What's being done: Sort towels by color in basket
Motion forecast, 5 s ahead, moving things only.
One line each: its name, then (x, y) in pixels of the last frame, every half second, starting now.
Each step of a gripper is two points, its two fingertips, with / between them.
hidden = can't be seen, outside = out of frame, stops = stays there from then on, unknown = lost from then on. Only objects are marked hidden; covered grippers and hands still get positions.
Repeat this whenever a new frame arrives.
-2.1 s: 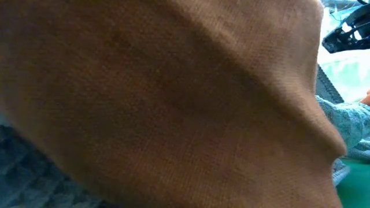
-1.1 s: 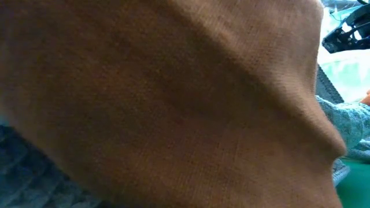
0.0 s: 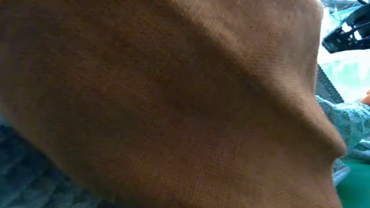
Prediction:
robot's left gripper: (69, 26)/(41, 19) (69, 25)/(41, 16) outside outside (81, 32)/(66, 24) (47, 89)/(20, 89) (54, 105)/(31, 107) (73, 106)/(56, 108) (75, 135)/(52, 139) (81, 115)/(80, 115) (110, 40)/(110, 40)

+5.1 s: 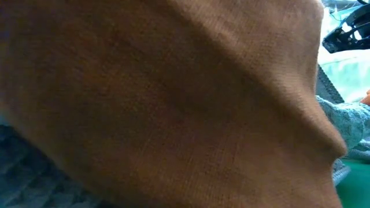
robot's left gripper: (114, 27)/(114, 27) outside outside outside (129, 14)/(129, 14) (127, 50)/(127, 50) (126, 64)/(126, 64) (114, 82)/(114, 82) (127, 88)/(127, 88) (123, 91)/(123, 91) (127, 90)/(127, 90)

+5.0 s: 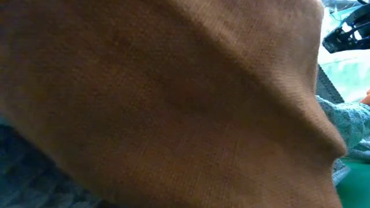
robot's left gripper: (127, 90)/(127, 90) (127, 105)/(127, 105) (122, 104)/(122, 104) (114, 111)/(114, 111) (113, 111)/(113, 111) (111, 111)/(116, 112) (117, 96)/(123, 97) (118, 79)/(124, 80) (122, 78)/(131, 80) (127, 75)/(137, 78) (130, 78)/(140, 81)

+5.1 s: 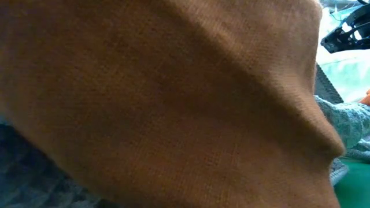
robot's left gripper: (129, 79)/(140, 81) (131, 82)/(132, 82) (125, 84)/(125, 84) (121, 102)/(121, 102) (121, 104)/(126, 104) (125, 85)/(133, 84) (133, 63)/(140, 62) (153, 47)/(159, 42) outside (199, 1)/outside (201, 29)/outside

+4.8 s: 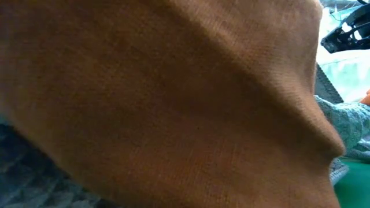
robot's left gripper: (200, 17)/outside (203, 47)/(202, 14) (204, 52)/(204, 49) outside outside outside outside outside outside (23, 55)/(22, 54) (14, 42)/outside

